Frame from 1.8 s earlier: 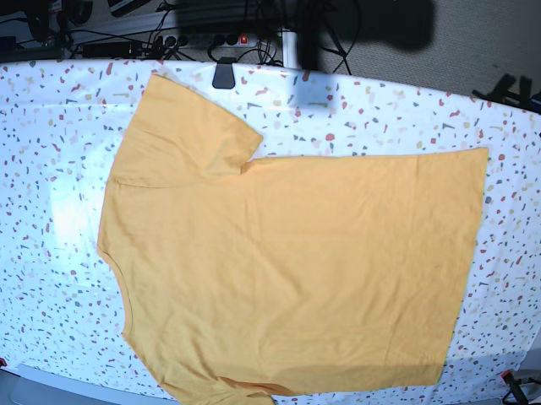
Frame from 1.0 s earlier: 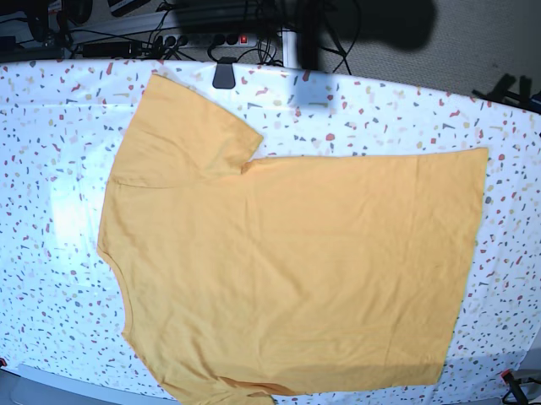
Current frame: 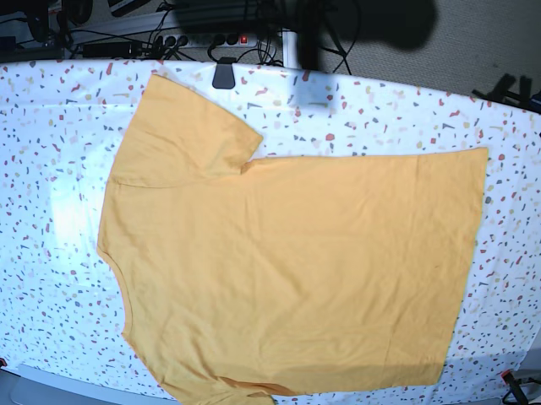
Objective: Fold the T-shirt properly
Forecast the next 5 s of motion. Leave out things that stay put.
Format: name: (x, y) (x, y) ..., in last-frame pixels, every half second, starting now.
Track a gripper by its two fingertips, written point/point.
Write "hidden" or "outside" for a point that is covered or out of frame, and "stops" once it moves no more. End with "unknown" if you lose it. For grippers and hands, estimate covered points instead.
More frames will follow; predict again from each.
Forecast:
robot's left gripper: outside outside (429, 18)/(402, 9) (485, 76)/(457, 69) (479, 124)/(453, 113) (452, 166)/(433, 144) (488, 166)/(475, 144) (488, 180)/(474, 158) (473, 162)/(461, 140) (481, 170)/(471, 148) (474, 166)/(463, 143)
robot's right gripper: outside outside/(184, 2) (208, 56)/(172, 76) (148, 127)/(109, 142) (145, 142)/(105, 156) (125, 132)/(88, 144) (116, 118)/(84, 134) (117, 115)/(86, 131) (145, 122)/(111, 145) (158, 55)/(143, 91) (148, 73)/(128, 107)

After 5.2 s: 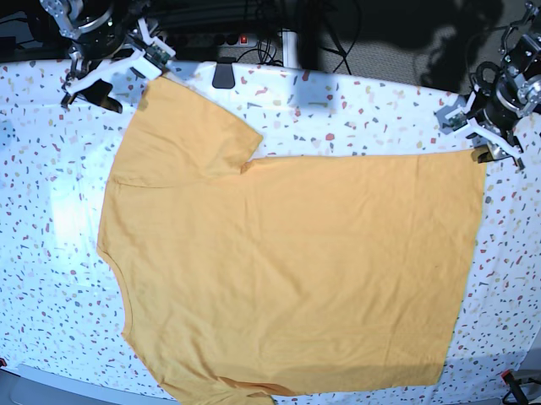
robot's left gripper: (480, 164)/(469, 141) (478, 177)/(465, 157) (471, 165)/(470, 164) (469, 163)/(468, 162) (469, 164)/(468, 163) (468, 164)/(468, 163) (468, 164)/(467, 163) (467, 165)/(466, 164) (467, 165)/(466, 164) (468, 167)/(467, 165) (463, 193)/(462, 192)
robot's right gripper: (148, 73)/(127, 107) (148, 74)/(127, 107) (159, 60)/(137, 94) (135, 63)/(122, 100) (148, 63)/(137, 99) (165, 70)/(152, 107) (168, 75)/(155, 110) (164, 70)/(154, 104) (169, 82)/(169, 83) (173, 106)/(173, 107) (177, 147)/(176, 148)

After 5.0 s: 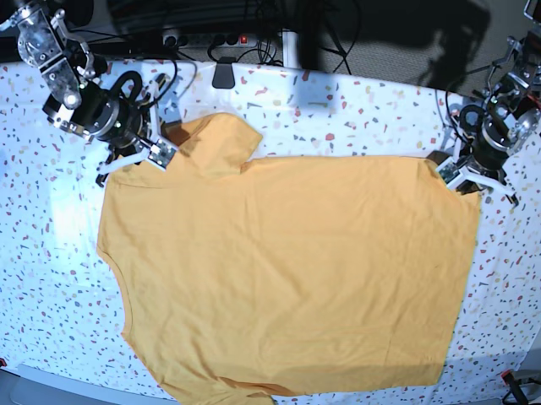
yellow T-shirt: (283, 266) (284, 271) (289, 281) (289, 294) (289, 306) (289, 306) (292, 306) (297, 306) stops
robot's left gripper: (463, 193)/(462, 192) (462, 216)/(461, 215) (445, 259)/(444, 258) (446, 290)/(445, 289) (470, 295)/(469, 294) (449, 286)/(448, 286) (452, 281)/(451, 280) (462, 282)/(461, 282) (476, 292)/(475, 291) (463, 299)/(462, 298) (463, 299)/(462, 298)
robot's right gripper: (177, 147)/(176, 148) (206, 211)/(205, 212) (183, 264)/(182, 265) (165, 304)/(164, 305) (147, 329)/(146, 329) (148, 336)/(147, 336) (145, 329)/(144, 330) (165, 329)/(164, 330) (172, 333)/(172, 334) (162, 340)/(162, 341) (176, 335)/(146, 351)

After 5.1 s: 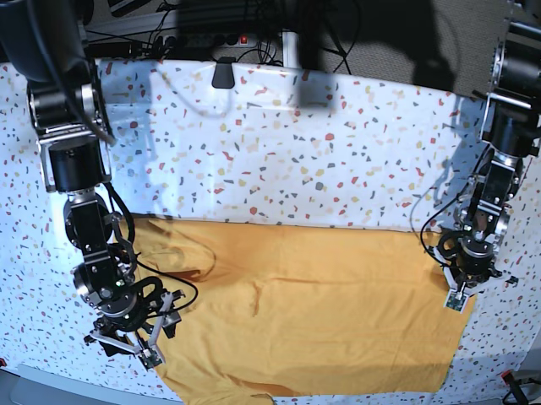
yellow T-shirt: (300, 305) (300, 306) (299, 306) (300, 306) (300, 305) (300, 305) (299, 304) (295, 300) (288, 294) (285, 289) (276, 279)
robot's left gripper: (463, 299)/(462, 298) (484, 309)/(471, 306) (478, 340)/(465, 336) (470, 321)/(457, 316) (450, 306)/(435, 304) (440, 273)/(426, 272) (430, 256)/(416, 254) (428, 249)/(414, 246) (424, 241)/(411, 238) (420, 219)/(406, 215) (416, 208)/(404, 204)
robot's right gripper: (176, 335)/(146, 351) (187, 341)/(156, 353) (184, 332)/(153, 344) (184, 331)/(153, 343) (184, 302)/(156, 310) (200, 260)/(173, 268) (206, 236)/(179, 245) (198, 221)/(170, 231) (181, 209)/(154, 219) (180, 203)/(152, 214) (166, 181)/(139, 195)

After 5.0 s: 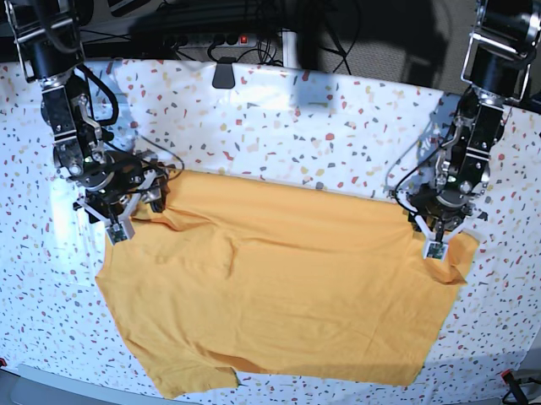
yellow T-shirt: (276, 279) (269, 263) (261, 235) (254, 205) (253, 190) (251, 184) stops
robot's left gripper: (416, 208)/(404, 204) (404, 178)/(391, 173) (393, 145)/(380, 140) (377, 84)/(363, 78) (382, 45)/(369, 38) (403, 64)/(389, 58) (418, 69)/(404, 63) (441, 89)/(426, 83) (437, 103)/(421, 97) (425, 119)/(410, 113) (413, 159)/(400, 153)
robot's right gripper: (166, 181)/(139, 195) (153, 169)/(126, 182) (138, 143)/(110, 156) (122, 120)/(93, 135) (122, 101)/(94, 116) (122, 100)/(94, 115) (121, 76)/(94, 95) (119, 88)/(91, 107) (115, 113)/(86, 133) (67, 153)/(35, 165) (65, 158)/(33, 170)

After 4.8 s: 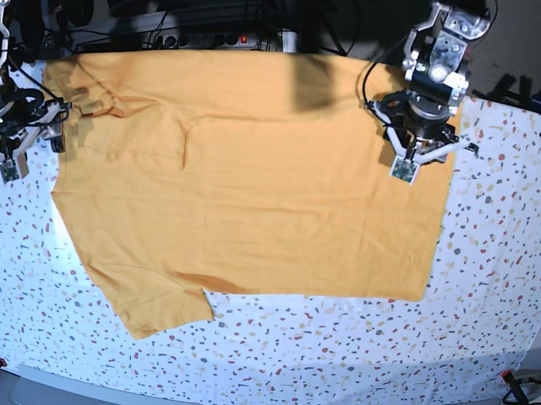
robot's left gripper: (417, 164)/(403, 158) (421, 170)/(407, 164) (423, 170)/(409, 165) (424, 261)/(408, 255) (443, 345)/(429, 343) (443, 297)/(431, 298) (441, 277)/(429, 278) (423, 278)/(411, 278) (420, 278)/(419, 278) (419, 277)/(418, 277) (419, 273)/(418, 273)
robot's right gripper: (66, 154)/(34, 167) (65, 158)/(33, 170) (62, 171)/(29, 182) (61, 210)/(28, 219) (86, 217)/(51, 225) (115, 213)/(77, 223) (135, 206)/(98, 221) (136, 206)/(98, 221) (94, 246)/(61, 249) (67, 270)/(44, 262) (117, 263)/(93, 262)

